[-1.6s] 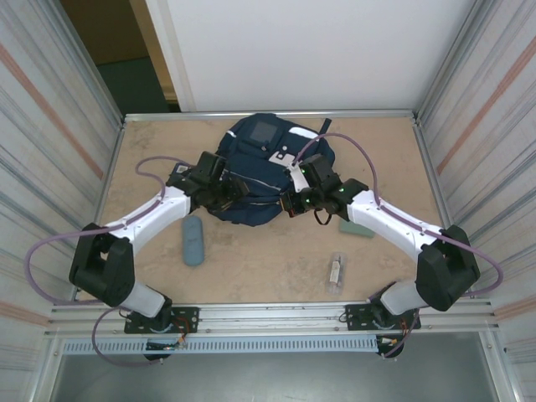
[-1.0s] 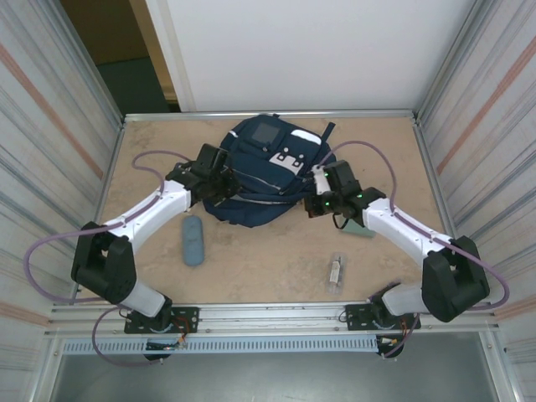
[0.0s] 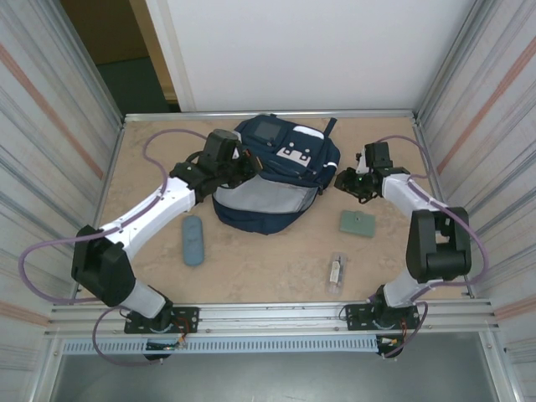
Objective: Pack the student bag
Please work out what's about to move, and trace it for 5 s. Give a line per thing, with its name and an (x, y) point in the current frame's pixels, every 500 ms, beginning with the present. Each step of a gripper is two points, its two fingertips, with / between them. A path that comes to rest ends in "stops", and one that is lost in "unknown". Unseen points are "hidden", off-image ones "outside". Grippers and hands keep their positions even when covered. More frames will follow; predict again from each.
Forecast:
navy backpack: (276, 174) (287, 172) (296, 171) stops
dark blue book: (180, 188) (180, 188) (180, 188) (180, 190) (180, 200) (181, 210) (180, 212) (182, 209) (195, 207) (202, 205) (204, 203)
light blue glasses case: (193, 240) (193, 240) (193, 240) (193, 242) (195, 253) (197, 263) stops
left gripper: (258, 173)/(261, 169) (265, 180)/(268, 175) (258, 187)/(260, 179) (204, 193)/(208, 180) (193, 205)/(205, 190) (181, 218)/(202, 200) (148, 217)/(172, 198) (155, 228)/(176, 208) (171, 227)/(189, 209) (178, 222)/(193, 206) (180, 216)/(193, 203)
right gripper: (336, 187)/(338, 176) (332, 187)/(336, 173) (321, 188)/(325, 172) (283, 191)/(286, 179) (259, 203)/(260, 191) (235, 215)/(235, 204) (195, 222)/(197, 209) (195, 217)/(196, 203) (211, 209)/(210, 195) (219, 206)/(218, 193) (220, 206)/(219, 194)

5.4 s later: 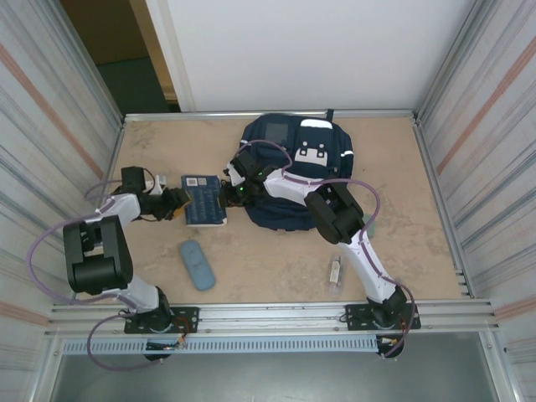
dark blue book: (204, 201) (198, 200) (206, 198) (218, 197) (236, 198) (255, 199) (270, 201) (275, 196) (279, 183) (300, 161) (332, 155)
left gripper: (181, 212)/(191, 202) (198, 213)/(204, 208) (208, 203)/(208, 204) (217, 200)/(214, 198) (227, 207)/(221, 192) (236, 214)/(228, 185) (247, 228)/(240, 187) (260, 217)/(253, 192) (271, 205)/(264, 192) (287, 215)/(281, 200) (301, 223)/(300, 211)
right gripper: (220, 206)/(219, 194) (216, 206)/(215, 191) (233, 213)/(236, 200) (248, 216)/(253, 205) (261, 213)/(265, 204) (274, 210)/(276, 203) (286, 207)/(289, 201) (290, 207)/(297, 197) (293, 199)/(301, 188) (312, 180)/(318, 178) (341, 176)/(345, 178)

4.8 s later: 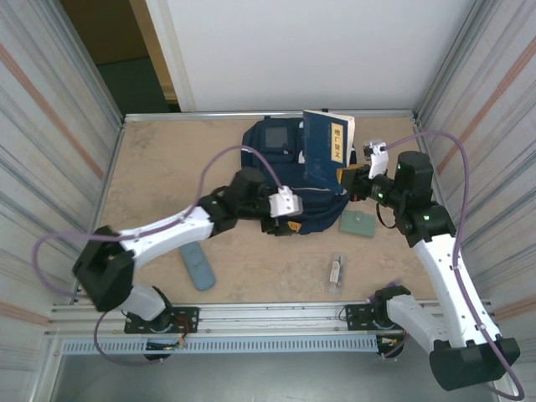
dark blue book: (327, 151) (340, 162) (345, 172) (351, 182) (358, 195) (316, 185) hidden hidden hidden hidden hidden
left gripper: (301, 227)/(299, 214) (301, 216)/(301, 207) (301, 210)/(301, 204) (303, 206)/(303, 202) (298, 142)/(300, 137) (303, 148)/(306, 144) (306, 150)/(309, 146) (308, 149)/(311, 144) (302, 144)/(304, 140) (291, 151)/(294, 147) (285, 170)/(289, 166)
right gripper: (337, 172)/(340, 174) (349, 182)/(351, 185) (354, 192)/(356, 194) (356, 201)/(358, 203) (359, 210)/(363, 207) (323, 196)/(327, 192) (301, 183)/(305, 179) (289, 177)/(292, 171) (284, 179)/(287, 169) (294, 192)/(296, 170) (314, 203)/(310, 182)

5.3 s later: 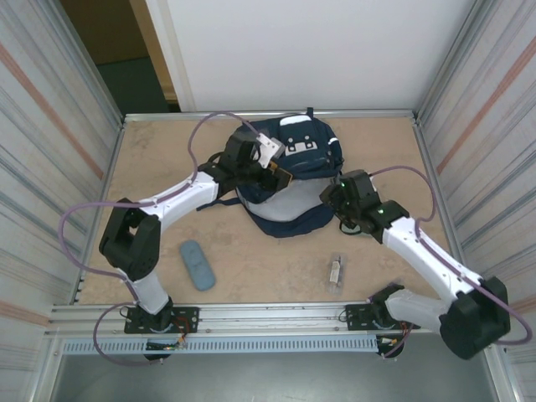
navy backpack: (290, 174) (287, 174) (286, 173) (248, 166) (240, 166) (241, 169) (242, 172) (240, 173) (242, 170) (255, 163) (256, 162)
left gripper: (287, 182)/(291, 177) (250, 169)/(252, 161) (237, 171)/(238, 166) (214, 193)/(216, 189) (217, 205)/(220, 200) (227, 213)/(231, 206) (234, 219)/(239, 212) (229, 217)/(234, 210) (217, 208)/(222, 201) (205, 185)/(212, 176) (202, 209)/(216, 191)
right gripper: (323, 202)/(325, 189) (297, 214)/(296, 201) (292, 219)/(290, 212) (281, 191)/(280, 185) (268, 194)/(268, 189) (255, 208)/(254, 202) (248, 219)/(248, 214) (267, 219)/(267, 214) (277, 220)/(276, 215) (271, 223)/(271, 217) (252, 224)/(251, 219)

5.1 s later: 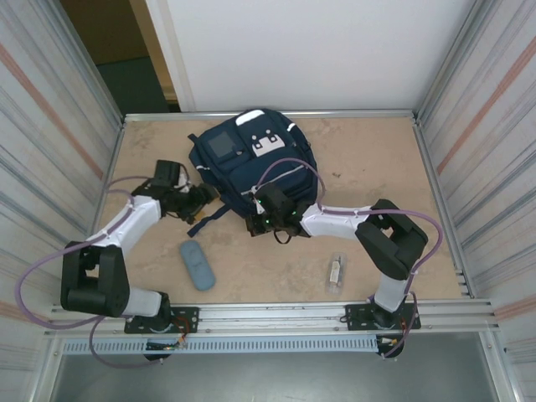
navy backpack: (255, 162) (253, 166) (249, 168) (253, 165) (250, 166) (249, 165) (262, 164) (271, 165) (268, 168) stops
left gripper: (201, 218)/(218, 197) (223, 221)/(233, 210) (211, 210)/(217, 204) (201, 184)/(207, 176) (211, 215)/(224, 199) (216, 220)/(226, 208) (213, 207)/(219, 199) (204, 210)/(219, 194) (214, 215)/(226, 203) (218, 211)/(224, 205) (217, 201)/(224, 191)
right gripper: (248, 224)/(247, 219) (241, 225)/(240, 220) (261, 228)/(260, 223) (260, 225)/(259, 220) (243, 224)/(243, 219) (247, 223)/(246, 218) (259, 221)/(258, 216) (240, 219)/(240, 214) (240, 224)/(239, 219) (286, 223)/(286, 218) (299, 220)/(297, 211)

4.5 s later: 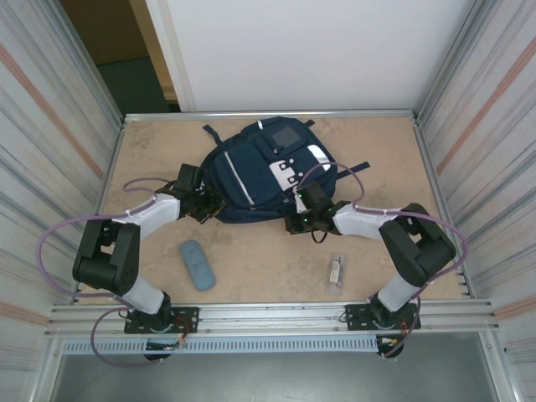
left gripper: (218, 211)/(224, 205) (217, 201)/(224, 191) (225, 197)/(240, 186) (235, 196)/(252, 186) (235, 196)/(246, 189) (231, 198)/(235, 193) (235, 187)/(239, 183) (240, 180)/(244, 176) (243, 179)/(247, 175) stops
right gripper: (286, 223)/(286, 218) (299, 220)/(297, 211) (310, 211)/(308, 198) (312, 210)/(310, 195) (306, 218)/(303, 204) (299, 227)/(292, 217) (297, 220)/(291, 209) (288, 217)/(284, 206) (288, 207)/(284, 198) (293, 200)/(290, 191) (295, 198)/(292, 189)

